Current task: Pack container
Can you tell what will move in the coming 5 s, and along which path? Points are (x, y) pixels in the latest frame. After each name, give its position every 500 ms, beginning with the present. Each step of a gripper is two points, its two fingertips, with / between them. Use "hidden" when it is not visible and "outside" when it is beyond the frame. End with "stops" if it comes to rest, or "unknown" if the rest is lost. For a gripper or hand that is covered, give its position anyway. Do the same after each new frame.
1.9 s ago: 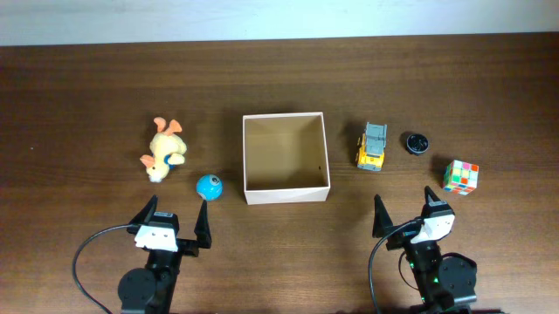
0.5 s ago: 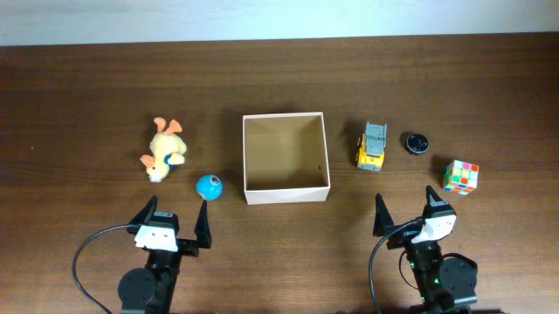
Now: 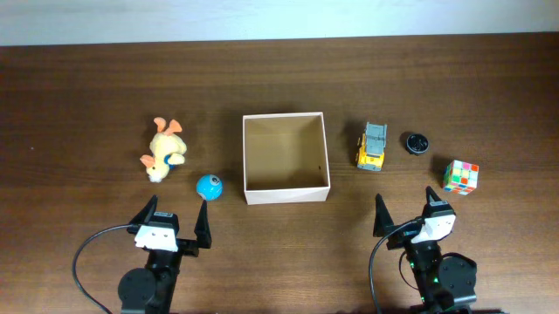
robot's right gripper: (379, 196)/(423, 189) (380, 198)/(423, 192) (399, 185)/(451, 179) (370, 152)/(415, 148) (360, 147)/(399, 154) (356, 144)/(394, 149) (355, 150)/(391, 154) (354, 152)/(388, 159) (357, 150)/(384, 154) (360, 152)/(381, 153) (362, 152)/(380, 153)

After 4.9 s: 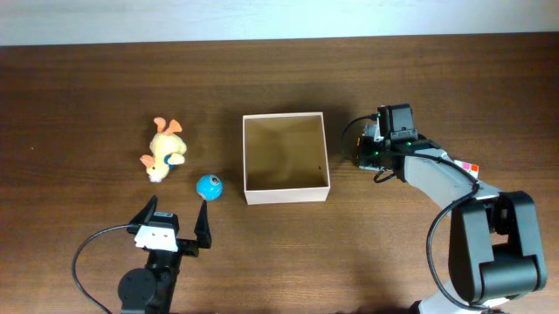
yellow and grey toy truck: (372, 147) (377, 139) (378, 120) (301, 127) (288, 136) (274, 145) hidden hidden hidden hidden (266, 157)
robot's right gripper: (361, 151)/(380, 152) (365, 151)/(385, 152) (367, 122)/(388, 123) (295, 133)/(316, 126) (265, 142)/(284, 136) (263, 145)/(282, 141) (255, 156)/(274, 153) (252, 152)/(271, 150) (247, 150)/(274, 147) (249, 155)/(278, 148) (267, 138)/(292, 132)

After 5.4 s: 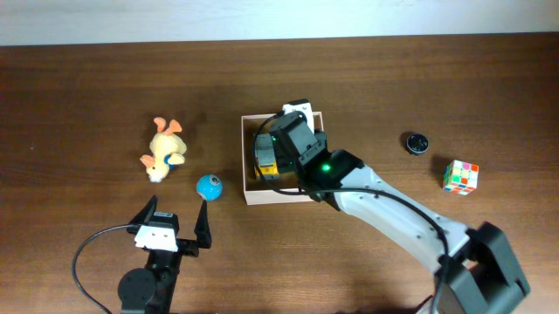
robot's right gripper: (282, 141)/(304, 136) (281, 152)/(302, 147) (278, 153)/(299, 148) (272, 150)/(293, 145) (269, 154)/(289, 149) (288, 146)/(309, 142) (288, 136)/(309, 130) (287, 142)/(307, 136) (284, 168)/(305, 162) (273, 178)/(295, 172) (265, 170)/(286, 167)

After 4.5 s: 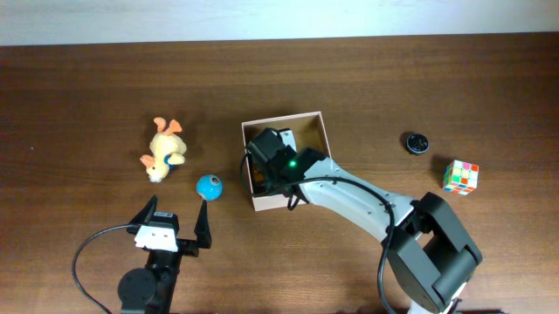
robot's right gripper: (273, 178)/(295, 172) (265, 170)/(286, 167) (258, 168)/(279, 167) (252, 168)/(273, 168) (249, 163)/(270, 165) (247, 158)/(268, 163) (244, 153)/(264, 159) (258, 156)/(278, 163) (258, 151)/(285, 152) (346, 110)/(380, 113) (448, 144)/(482, 160)

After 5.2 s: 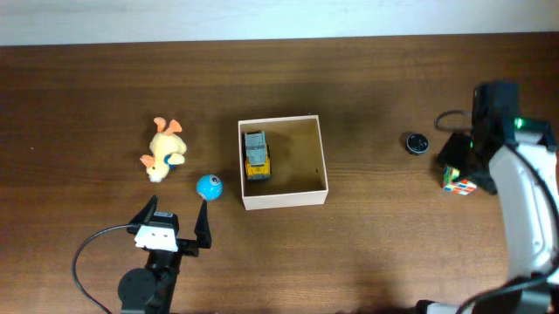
robot's right gripper: (447, 164)/(480, 182) (433, 165)/(469, 183) (450, 167)/(487, 191) (452, 159)/(487, 180) (445, 165)/(476, 181) (443, 167)/(477, 184) (448, 172)/(471, 183) (442, 178)/(464, 191) (448, 165)/(471, 177) (451, 166)/(468, 175) (447, 166)/(464, 175)

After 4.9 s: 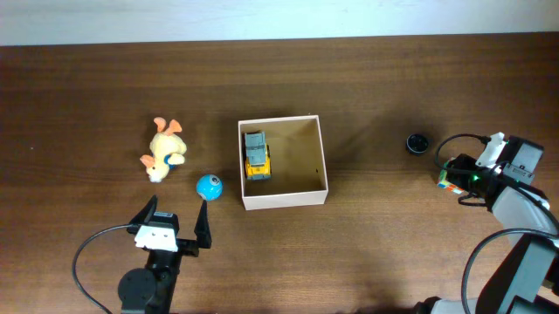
multicoloured puzzle cube: (456, 176) (455, 161) (389, 143) (331, 130) (306, 138) (305, 139) (304, 141) (304, 141) (304, 141) (304, 141) hidden
robot's right gripper: (449, 166)/(466, 174) (451, 147)/(468, 156) (407, 111)/(425, 114) (311, 124)/(330, 118) (292, 132)/(311, 127) (297, 126)/(317, 123) (287, 135)/(306, 132) (293, 132)/(311, 129) (293, 130)/(316, 127) (290, 131)/(314, 128) (269, 142)/(284, 137)

